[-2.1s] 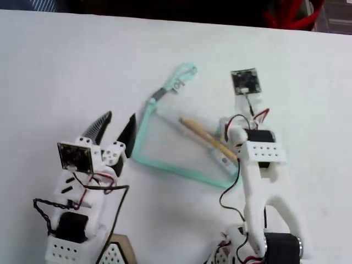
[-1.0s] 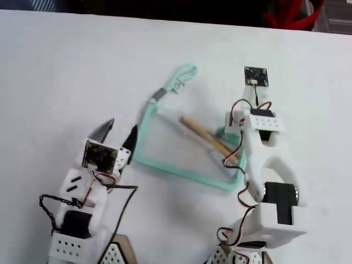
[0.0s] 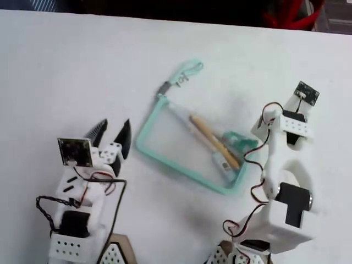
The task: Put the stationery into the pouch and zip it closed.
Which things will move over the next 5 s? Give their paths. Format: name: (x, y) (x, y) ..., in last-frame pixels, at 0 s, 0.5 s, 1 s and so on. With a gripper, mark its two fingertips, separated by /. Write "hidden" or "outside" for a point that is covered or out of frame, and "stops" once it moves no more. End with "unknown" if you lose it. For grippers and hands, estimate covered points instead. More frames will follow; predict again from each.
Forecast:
mesh pouch with teal trim: (197, 145) (189, 148) (180, 151) (175, 151) stops
left gripper: (106, 119)/(129, 119) (106, 119)/(129, 119) (107, 119)/(129, 120) (107, 119)/(129, 120) (107, 123)/(130, 123) (107, 124)/(130, 124) (107, 124)/(130, 124) (107, 130)/(130, 131) (108, 146)/(131, 146) (108, 158)/(130, 159) (107, 165)/(127, 168)
right gripper: (259, 142)/(263, 144) (249, 139)/(253, 140) (238, 135)/(242, 135) (237, 133)/(241, 134) (248, 121)/(252, 121) (256, 102)/(260, 102) (246, 104)/(251, 104) (231, 130)/(235, 130) (226, 159)/(230, 159) (222, 177)/(226, 177) (219, 181)/(222, 180)

